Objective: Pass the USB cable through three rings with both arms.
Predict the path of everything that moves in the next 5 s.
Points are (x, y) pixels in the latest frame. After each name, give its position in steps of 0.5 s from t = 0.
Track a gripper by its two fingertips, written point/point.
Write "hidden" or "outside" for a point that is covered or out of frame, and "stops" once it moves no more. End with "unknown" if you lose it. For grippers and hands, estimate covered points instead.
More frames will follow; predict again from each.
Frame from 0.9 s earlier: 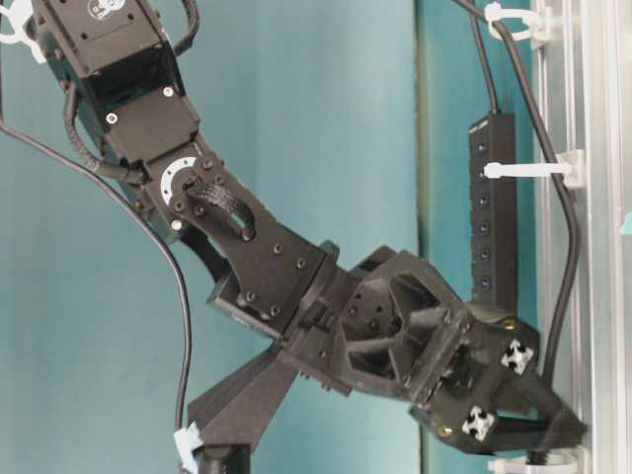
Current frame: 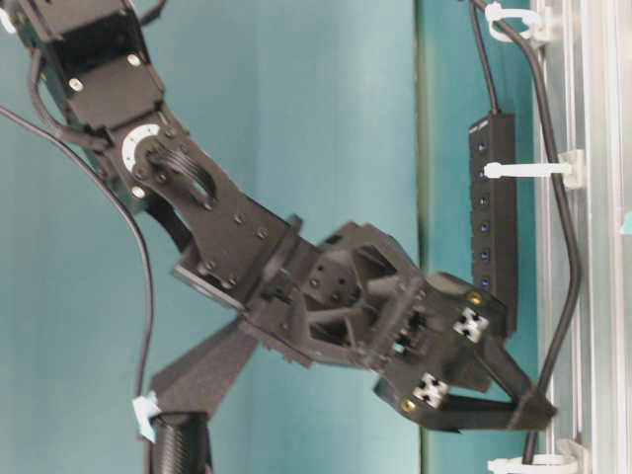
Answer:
black robot gripper: (552, 419)/(537, 401) (513, 392)/(499, 378) (481, 389)/(468, 376) (453, 392)/(441, 379) (419, 399)/(410, 385) (408, 401)/(400, 387) stops

